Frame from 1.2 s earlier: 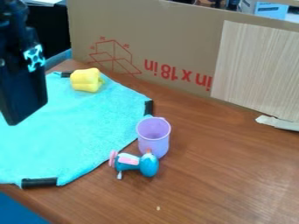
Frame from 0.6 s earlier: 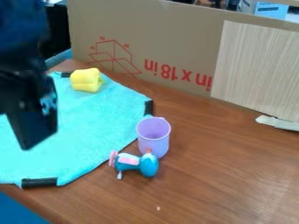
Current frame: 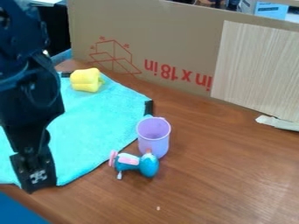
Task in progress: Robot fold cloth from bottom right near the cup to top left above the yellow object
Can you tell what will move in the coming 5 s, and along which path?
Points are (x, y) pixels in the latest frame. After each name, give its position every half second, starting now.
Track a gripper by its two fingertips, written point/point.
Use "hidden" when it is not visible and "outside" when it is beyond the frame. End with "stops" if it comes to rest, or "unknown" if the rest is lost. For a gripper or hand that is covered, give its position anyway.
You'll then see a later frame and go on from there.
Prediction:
turquoise cloth: (66, 127) (66, 127) (66, 127) (66, 127) (66, 127) (68, 123) (70, 119) (70, 112) (70, 104) (69, 95) (69, 90)
black robot gripper: (29, 192)/(54, 185) (12, 209)/(41, 204) (24, 204)/(47, 199) (23, 208)/(41, 202) (32, 200)/(44, 192) (38, 178)/(46, 170) (44, 156)/(48, 149) (48, 131)/(52, 125) (52, 105)/(58, 100) (56, 79)/(64, 75) (59, 65)/(68, 61)

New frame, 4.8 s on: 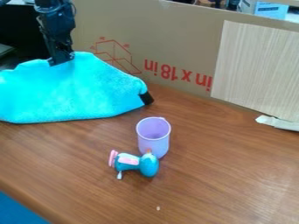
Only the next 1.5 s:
black robot gripper: (58, 63)/(67, 59) (60, 67)/(70, 64) (64, 70)/(72, 67) (68, 72)/(74, 68)

